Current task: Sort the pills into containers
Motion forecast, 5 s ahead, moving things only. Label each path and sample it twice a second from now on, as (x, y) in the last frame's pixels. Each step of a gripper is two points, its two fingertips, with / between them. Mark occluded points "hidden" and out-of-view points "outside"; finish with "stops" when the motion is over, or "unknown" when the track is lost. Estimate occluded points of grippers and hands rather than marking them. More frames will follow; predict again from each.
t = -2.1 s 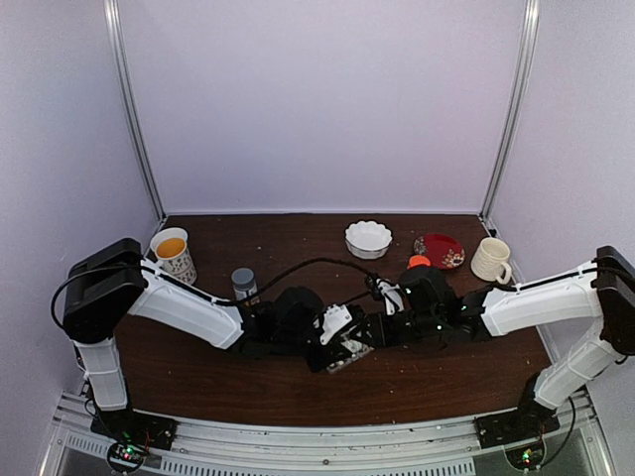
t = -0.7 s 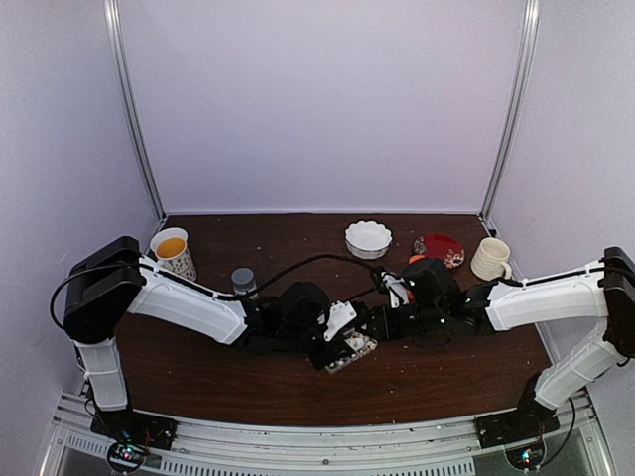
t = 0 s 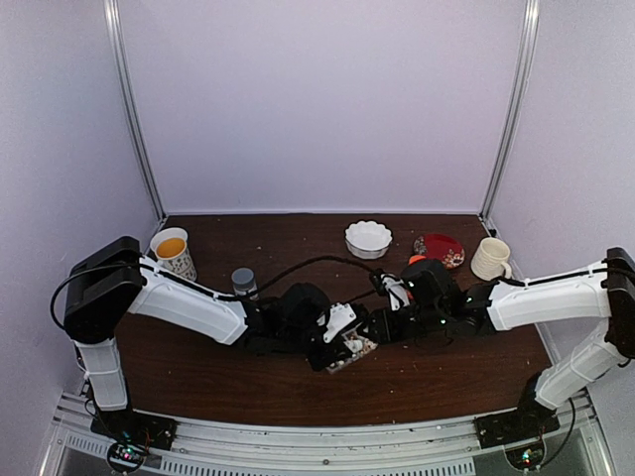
small white pill bottle: (350, 344) (348, 338) (343, 321) (337, 302) (332, 292) (334, 297) (336, 304) (340, 310) (345, 310) stops
white bottle cap: hidden (384, 296) (384, 284) (383, 271) (377, 271) (354, 285) (353, 295) (356, 302) (362, 303) (365, 313) (363, 309)
robot's left gripper: (345, 345)/(350, 354) (344, 342)/(349, 352) (338, 320)/(343, 331) (333, 286)/(336, 300) (328, 287)/(329, 305) (331, 293)/(332, 310) (333, 301)/(334, 317) (339, 307)/(338, 322) (343, 307)/(338, 320) (350, 316)/(345, 326) (347, 318)/(343, 325)
robot's right gripper: (359, 332)/(366, 330) (375, 309)/(382, 308) (380, 288)/(385, 284) (390, 276)/(389, 269) (378, 280)/(375, 272) (355, 295)/(354, 286) (355, 308)/(355, 296) (359, 314)/(358, 300) (364, 315)/(360, 298) (369, 325)/(363, 309) (364, 326)/(360, 310)

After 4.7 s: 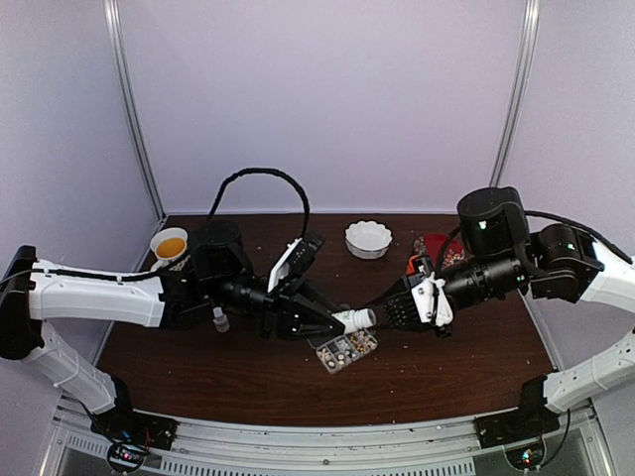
small white pill bottle: (352, 320) (344, 306) (336, 292) (336, 290) (336, 294) (347, 292) (358, 293) (360, 300) (360, 300) (357, 298) (354, 295)
white bottle cap: (367, 317) (360, 303) (353, 288) (352, 285) (349, 290) (360, 288) (372, 289) (373, 296) (374, 297) (371, 294) (366, 290)
robot's left gripper: (349, 319)/(344, 328) (346, 311)/(342, 318) (335, 289)/(330, 302) (337, 288)/(333, 303) (336, 293)/(338, 309) (349, 284)/(351, 301) (356, 292)/(357, 308) (357, 300)/(358, 316) (358, 301)/(359, 317) (357, 302)/(358, 318) (352, 295)/(354, 311)
robot's right gripper: (367, 328)/(362, 313) (362, 318)/(359, 302) (348, 303)/(347, 286) (347, 300)/(347, 284) (347, 299)/(352, 292) (365, 290)/(375, 276) (388, 318)/(382, 276) (379, 310)/(372, 279) (375, 313)/(369, 288) (372, 308)/(368, 292) (365, 295)/(369, 287)

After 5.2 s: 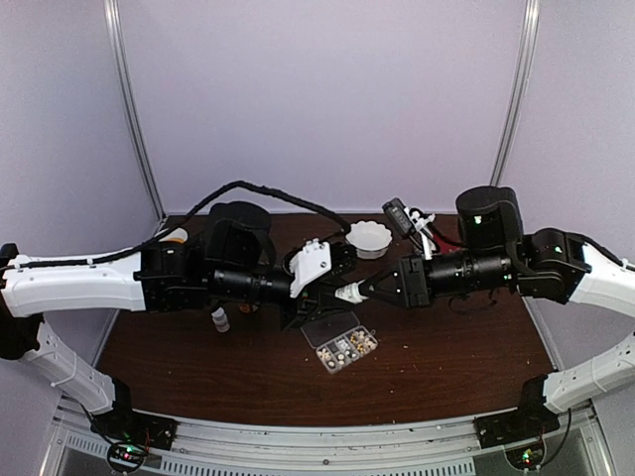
small white pill bottle: (351, 293) (345, 296) (343, 302) (344, 305) (345, 307) (345, 308) (343, 310) (341, 311) (345, 308) (385, 307) (419, 316)
white bottle cap: (362, 290) (357, 294) (355, 299) (356, 302) (359, 304) (359, 306) (357, 307) (355, 308) (359, 305) (395, 303) hidden
robot's left gripper: (351, 291)/(353, 307) (339, 293)/(341, 309) (339, 297)/(340, 313) (343, 302)/(344, 318) (343, 304)/(344, 320) (343, 304)/(344, 321) (342, 307)/(343, 323) (339, 308)/(340, 324) (340, 290)/(345, 330) (309, 268)/(330, 316) (282, 265)/(314, 293)
robot's right gripper: (362, 287)/(368, 285) (349, 289)/(356, 299) (370, 256)/(384, 278) (385, 302)/(382, 256) (369, 326)/(358, 292) (361, 320)/(353, 296) (358, 315)/(353, 299) (352, 315)/(354, 302) (352, 313)/(356, 302) (395, 307)/(401, 298) (424, 316)/(431, 310)

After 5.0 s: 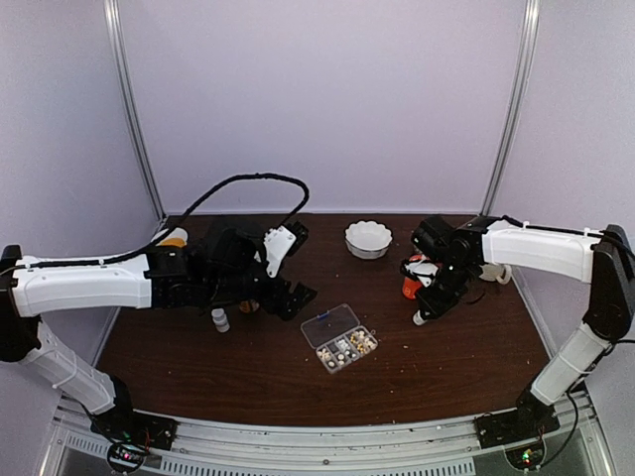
robot's left gripper: (282, 267)/(314, 294) (285, 274)/(317, 300) (285, 276)/(317, 300) (278, 275)/(311, 293) (286, 284)/(308, 295) (297, 300)/(297, 300) (303, 318)/(304, 318) (313, 321)/(313, 321) (318, 319)/(319, 319) (322, 325)/(329, 327) (322, 335)/(335, 341)
robot's right gripper: (425, 316)/(432, 311) (416, 322)/(443, 304) (415, 276)/(449, 256) (408, 303)/(431, 293) (366, 364)/(383, 354) (363, 370)/(363, 370) (361, 370)/(361, 370) (357, 363)/(357, 363) (357, 362)/(357, 362) (358, 361)/(358, 361) (363, 361)/(363, 361)

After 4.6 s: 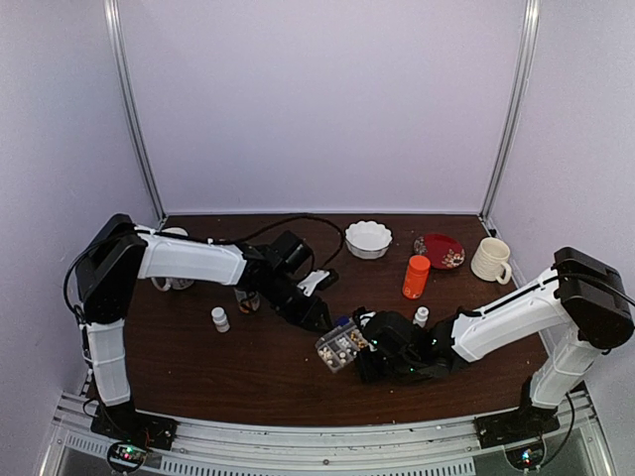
clear plastic pill organizer: (343, 345) (348, 348) (351, 348) (350, 346) (350, 345) (351, 345) (352, 344) (354, 343) stops
robot's left gripper: (320, 328)/(331, 332) (324, 339)/(337, 346) (324, 340)/(339, 349) (325, 338)/(340, 346) (325, 338)/(340, 346) (326, 338)/(340, 347) (333, 341)/(342, 346) (335, 341)/(341, 344) (331, 337)/(348, 347) (327, 331)/(358, 351) (332, 330)/(366, 350)
robot's right gripper: (358, 361)/(358, 361) (364, 361)/(364, 361) (371, 356)/(371, 356) (368, 330)/(368, 330) (363, 343)/(363, 343) (375, 357)/(375, 357) (368, 357)/(368, 357) (366, 355)/(366, 355) (386, 349)/(386, 349) (410, 313)/(417, 311) (418, 301)/(456, 296)

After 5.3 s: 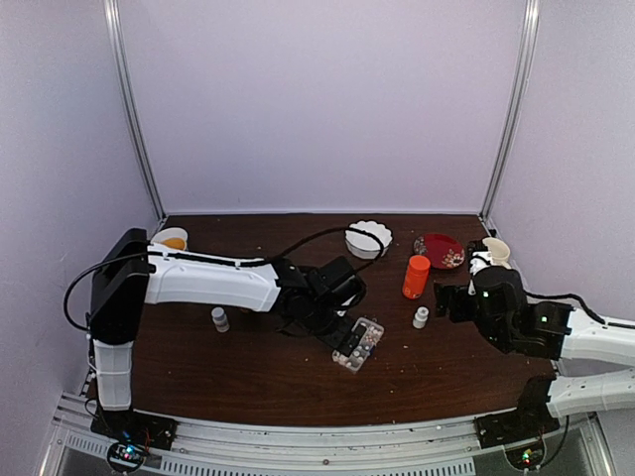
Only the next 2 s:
robot's left gripper: (322, 324)/(357, 345) (248, 276)/(287, 290) (166, 257)/(203, 257) (137, 256)/(174, 255) (119, 254)/(157, 252)
robot's right gripper: (436, 286)/(476, 283) (467, 274)/(505, 272) (493, 264)/(530, 269) (487, 256)/(522, 259) (486, 252)/(522, 257)

